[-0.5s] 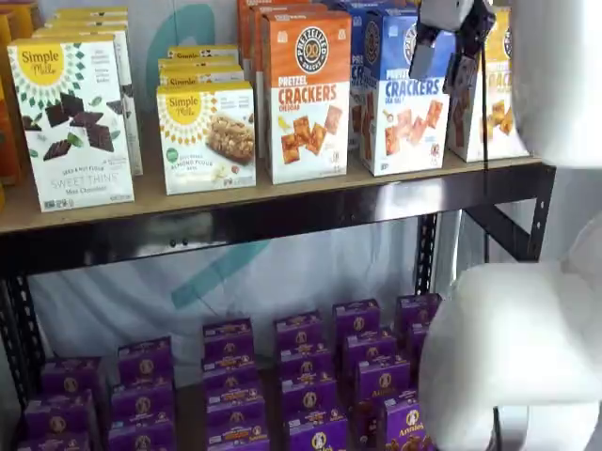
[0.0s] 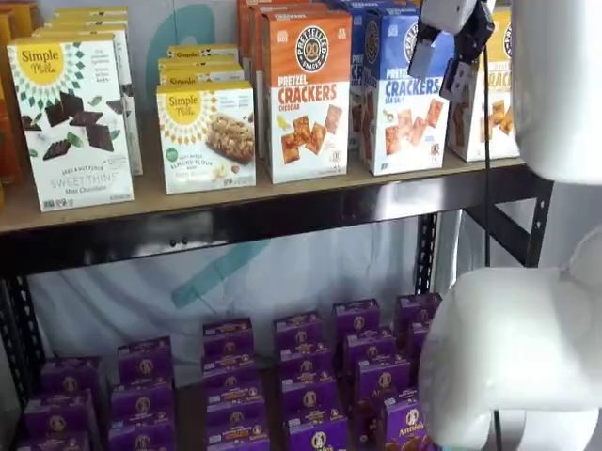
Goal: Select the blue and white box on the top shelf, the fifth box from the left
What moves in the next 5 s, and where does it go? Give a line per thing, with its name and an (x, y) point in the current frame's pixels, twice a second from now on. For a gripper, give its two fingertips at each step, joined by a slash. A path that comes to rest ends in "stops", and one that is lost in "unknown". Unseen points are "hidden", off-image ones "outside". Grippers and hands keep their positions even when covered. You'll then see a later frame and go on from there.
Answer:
robot gripper: (415, 76)/(450, 99) (414, 55)/(439, 71) (414, 33)/(429, 44) (413, 21)/(422, 27) (412, 22)/(421, 29) (413, 28)/(423, 36) (416, 33)/(426, 41) (421, 41)/(432, 51) (423, 44)/(433, 55) (422, 48)/(431, 60) (420, 52)/(427, 65)

